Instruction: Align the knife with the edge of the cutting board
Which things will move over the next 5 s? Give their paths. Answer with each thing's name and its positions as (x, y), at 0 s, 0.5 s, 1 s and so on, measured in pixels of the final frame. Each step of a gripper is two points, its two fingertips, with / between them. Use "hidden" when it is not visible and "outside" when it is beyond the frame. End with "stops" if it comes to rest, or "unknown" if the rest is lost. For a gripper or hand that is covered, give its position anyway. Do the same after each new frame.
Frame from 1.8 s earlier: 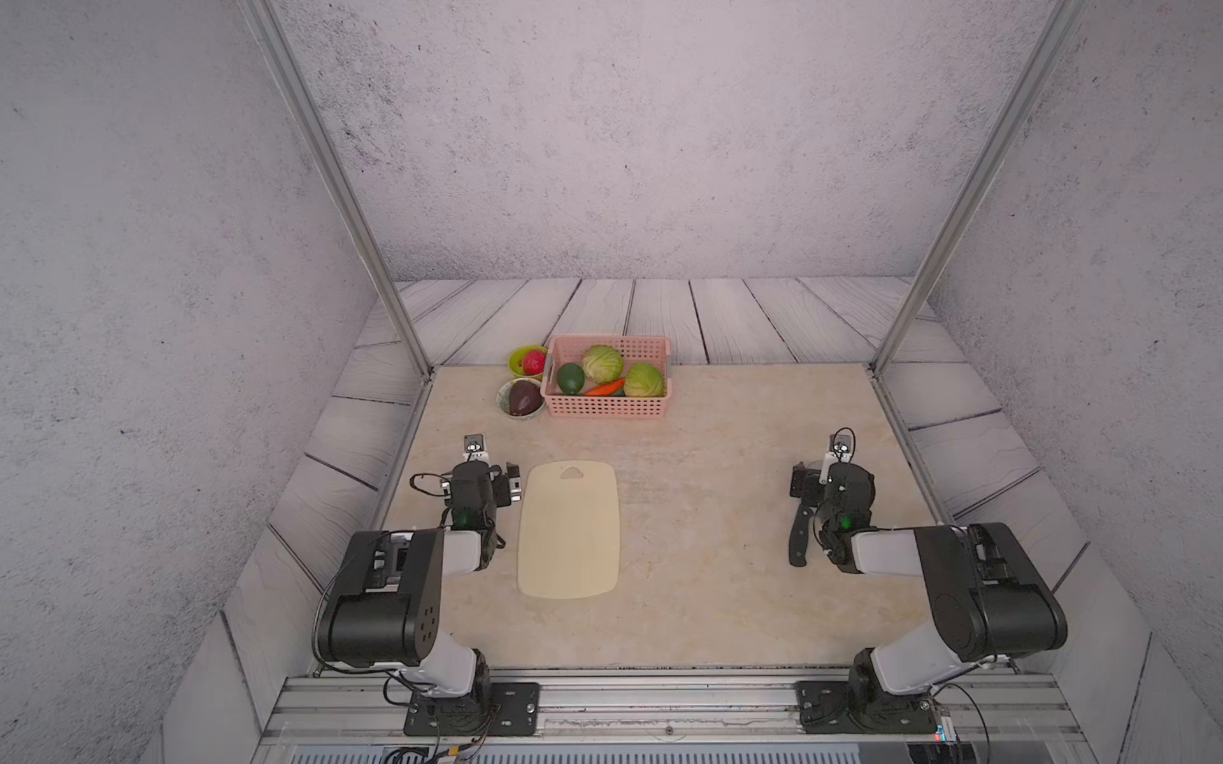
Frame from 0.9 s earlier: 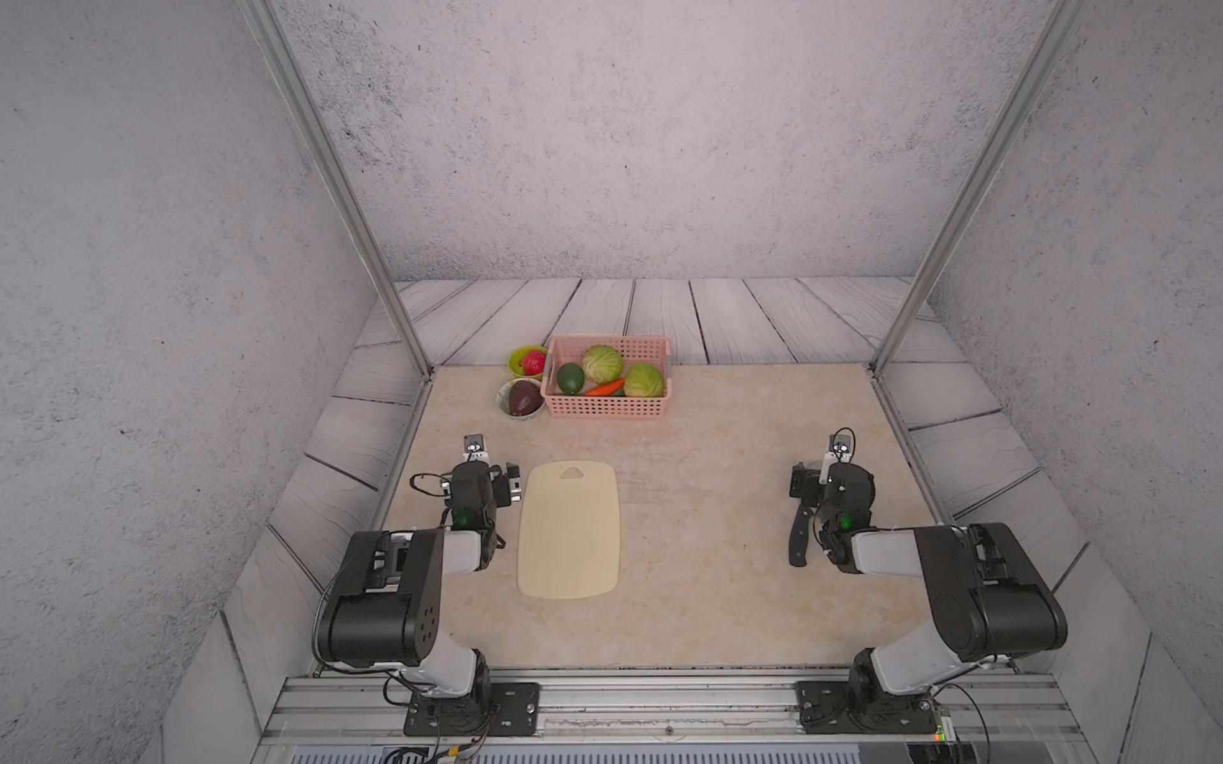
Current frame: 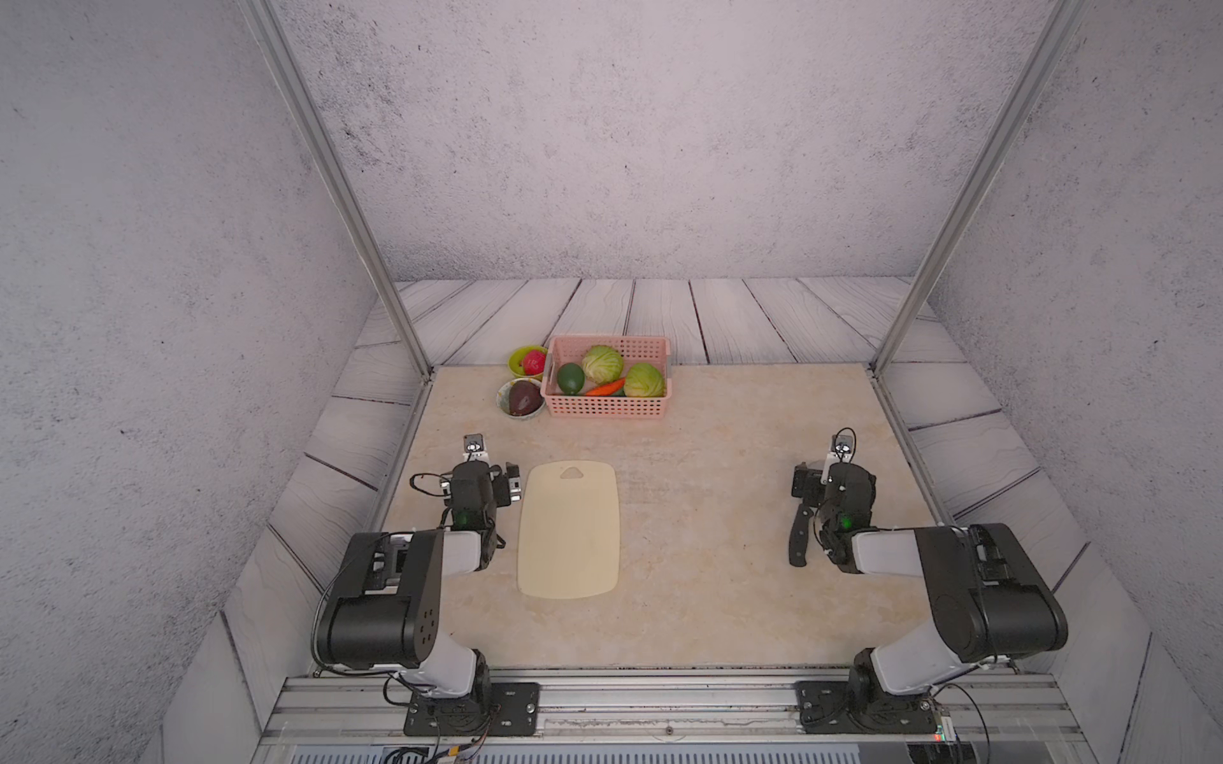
cream cutting board: (569, 529) (569, 529) (569, 529) (569, 529) (569, 529) (569, 529) (600, 520) (630, 512) (642, 508) stops
robot's left gripper: (459, 471)/(506, 465) (417, 437)/(468, 414) (462, 442)/(518, 429) (474, 510)/(525, 491) (493, 541)/(540, 519) (516, 559)/(559, 535) (555, 556)/(598, 535) (609, 555)/(652, 538) (601, 564)/(649, 557) (580, 491)/(631, 492) (569, 454)/(616, 458)
robot's right gripper: (805, 465)/(854, 471) (826, 443)/(879, 455) (776, 484)/(820, 501) (721, 515)/(763, 523) (722, 534)/(766, 540) (721, 540)/(765, 545) (718, 552)/(763, 556) stops

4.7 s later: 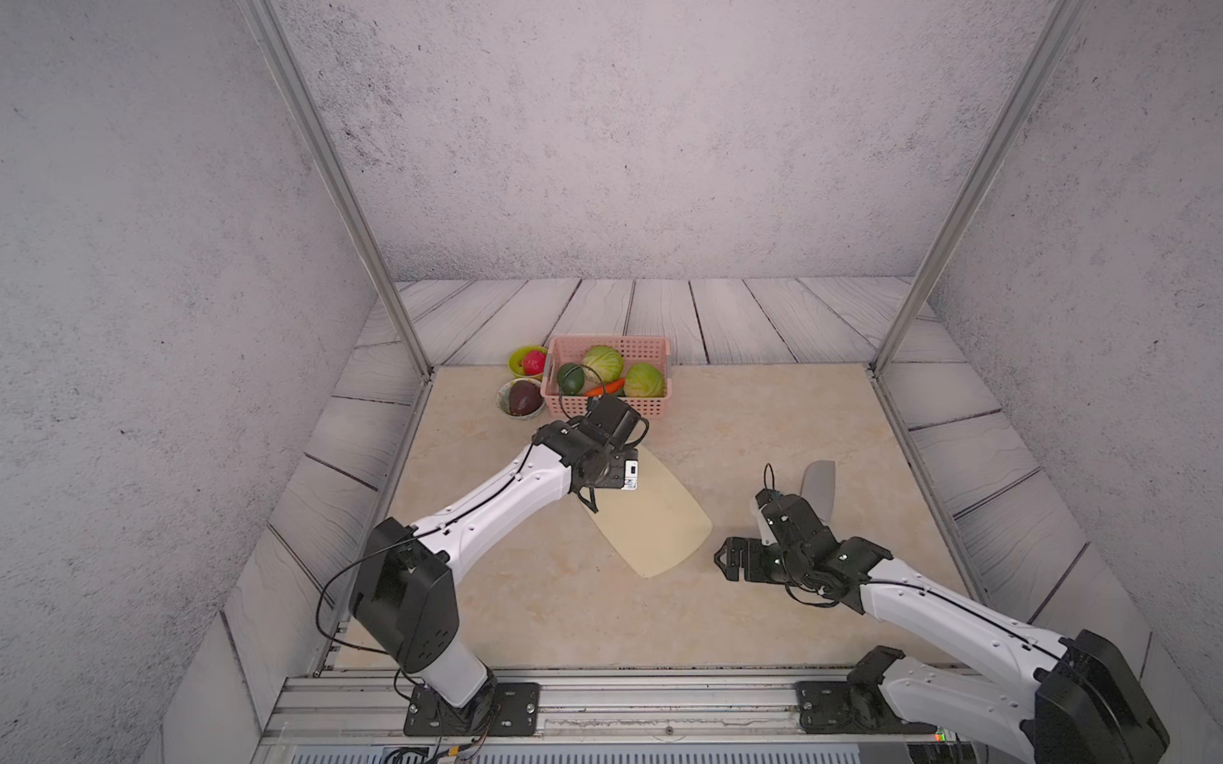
robot's left gripper: (572, 468)/(623, 470) (567, 449)/(613, 453) (562, 454)/(601, 460) (572, 459)/(602, 465) (575, 463)/(600, 468) (574, 478)/(598, 477) (567, 493)/(592, 488) (568, 502)/(593, 495) (559, 510)/(598, 501) (560, 509)/(604, 498) (570, 503)/(610, 487)
robot's right gripper: (715, 558)/(759, 562) (714, 560)/(757, 563) (720, 557)/(765, 560) (721, 554)/(767, 557) (721, 558)/(767, 559) (710, 559)/(754, 561) (696, 561)/(737, 566) (687, 555)/(727, 561) (681, 543)/(722, 550) (680, 535)/(721, 545) (679, 527)/(718, 539)

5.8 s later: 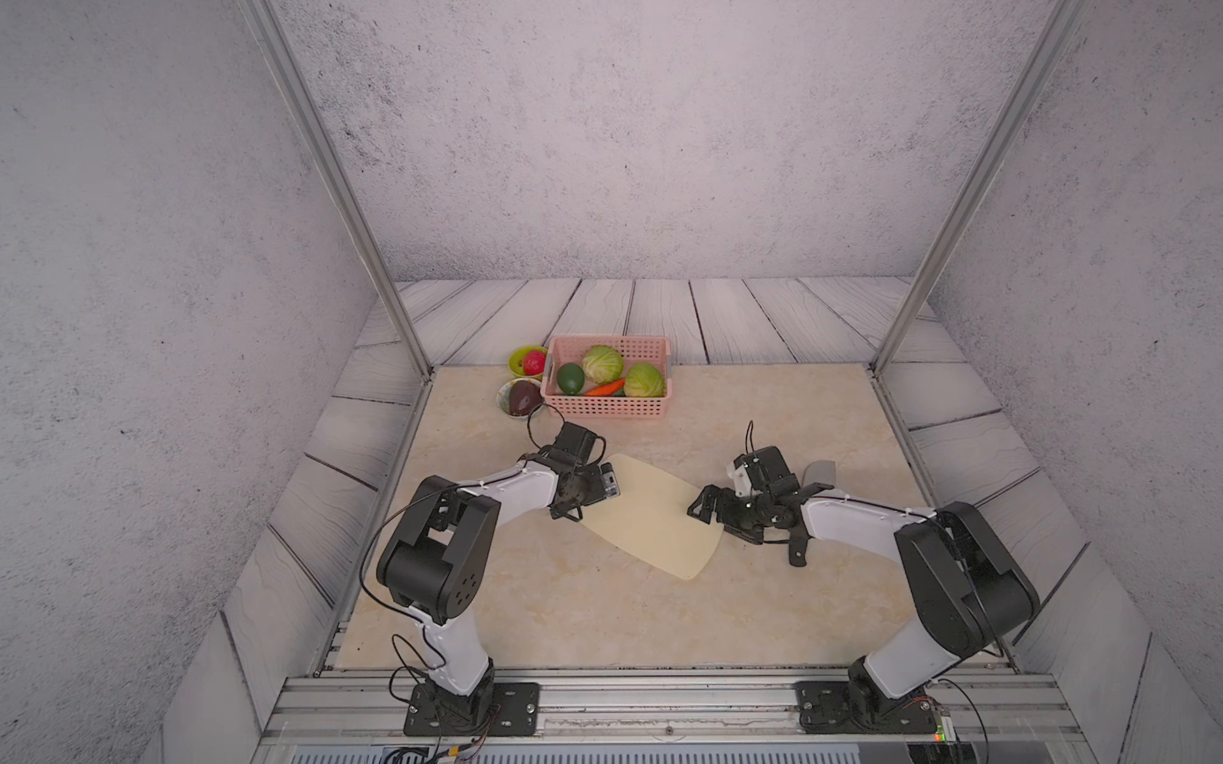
robot's left gripper: (575, 506)/(615, 490) (578, 516)/(620, 503) (579, 534)/(623, 523) (587, 545)/(633, 538) (590, 557)/(637, 551) (590, 559)/(637, 553) (590, 558)/(637, 552) (590, 558)/(636, 549) (590, 556)/(635, 543) (589, 548)/(633, 534) (586, 534)/(630, 521)
robot's right gripper: (688, 512)/(723, 528) (691, 508)/(727, 520) (691, 511)/(728, 520) (696, 513)/(735, 520) (695, 508)/(734, 515) (693, 503)/(732, 511) (691, 500)/(730, 508) (688, 494)/(727, 503) stops

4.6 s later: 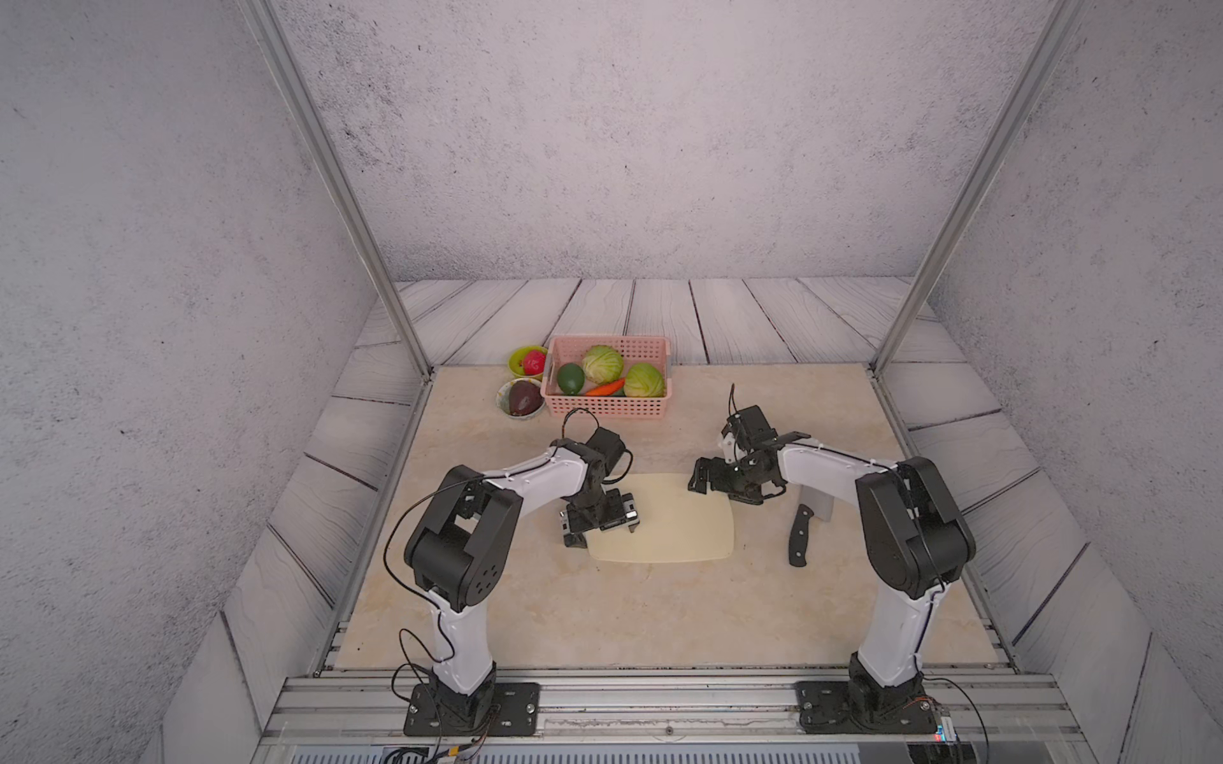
robot's left gripper: (588, 544)/(633, 530) (586, 534)/(630, 521) (586, 534)/(630, 520) (586, 534)/(630, 520) (586, 534)/(630, 520) (586, 534)/(630, 520) (586, 534)/(630, 520) (586, 534)/(630, 520) (577, 523)/(619, 507) (571, 517)/(613, 500) (565, 432)/(613, 422)
robot's right gripper: (686, 488)/(726, 497) (686, 486)/(725, 495) (685, 483)/(724, 492) (685, 483)/(724, 492) (684, 482)/(723, 492) (684, 481)/(723, 491) (683, 479)/(722, 490) (684, 478)/(722, 489) (692, 486)/(733, 496) (700, 494)/(740, 505) (719, 499)/(763, 510)

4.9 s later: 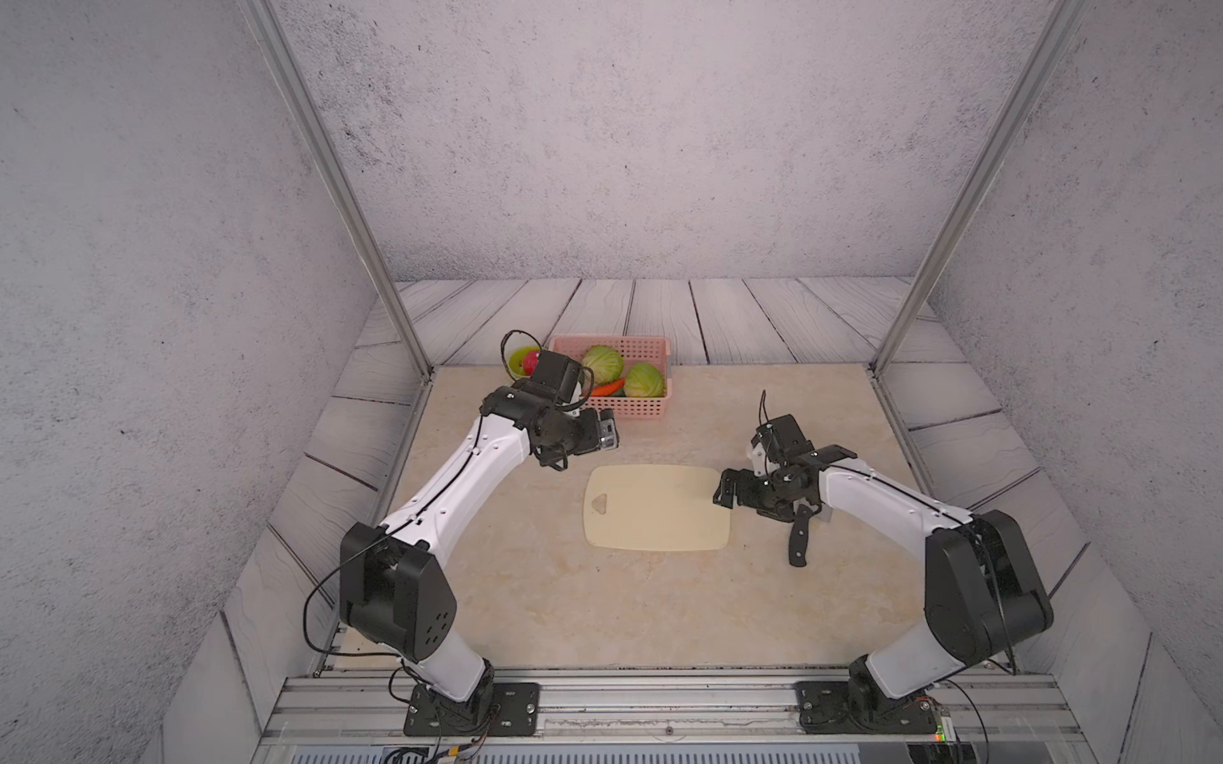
black-handled knife: (810, 508) (810, 508) (810, 508) (810, 508) (810, 508) (810, 508) (808, 509) (808, 515) (805, 516) (794, 521) (782, 527)
robot's left gripper: (570, 450)/(616, 438) (537, 436)/(588, 430) (530, 425)/(582, 420) stops
robot's right gripper: (714, 499)/(757, 510) (755, 516)/(803, 530) (788, 527)/(833, 546) (792, 532)/(827, 550) (785, 524)/(815, 539) (789, 525)/(813, 535) (789, 526)/(806, 532) (792, 532)/(807, 537) (794, 529)/(810, 533) (778, 538)/(794, 541) (769, 545)/(784, 548)

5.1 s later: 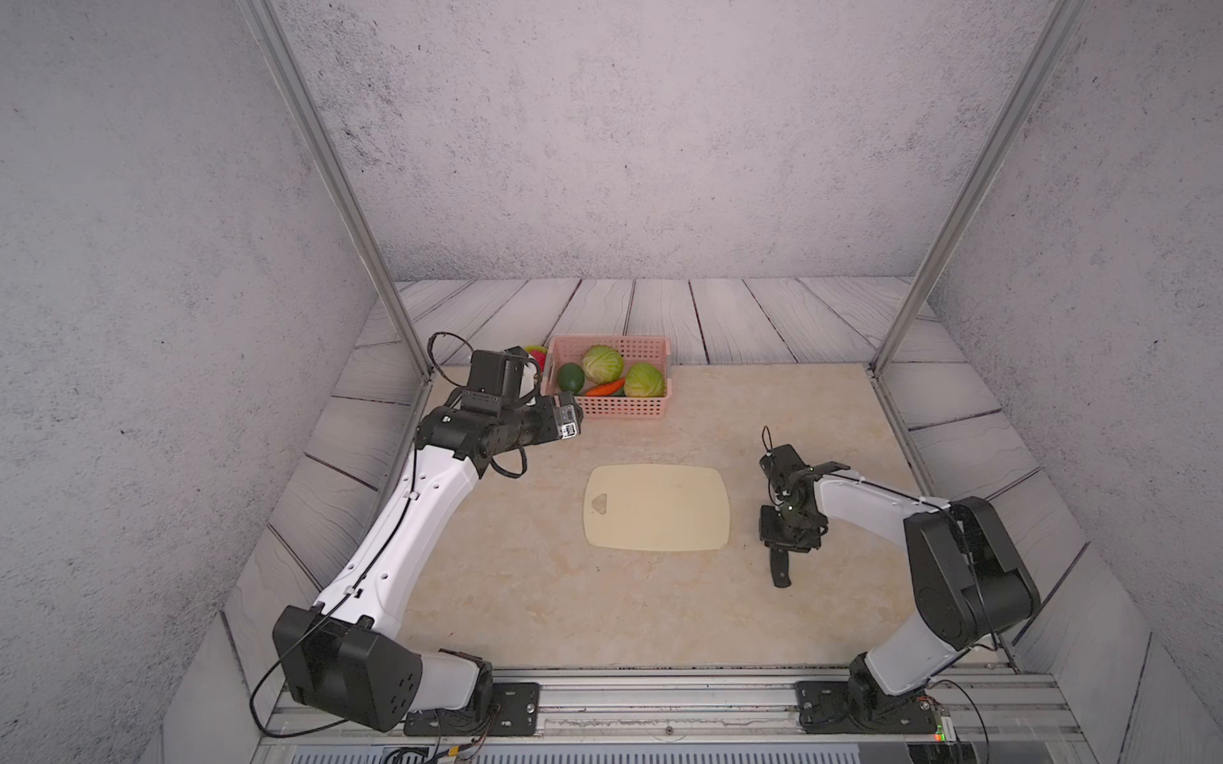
black-handled knife: (782, 527) (782, 527) (782, 527) (782, 525) (781, 524) (780, 523) (769, 516) (757, 510) (744, 506) (727, 517) (713, 525)
robot's right gripper: (768, 545)/(785, 548) (758, 549)/(790, 555) (759, 559)/(787, 563) (755, 552)/(785, 556) (758, 535)/(787, 542) (764, 531)/(783, 535) (771, 532)/(784, 535) (770, 516)/(783, 518) (732, 512)/(745, 513) (710, 526)/(723, 527) (702, 531)/(714, 532)

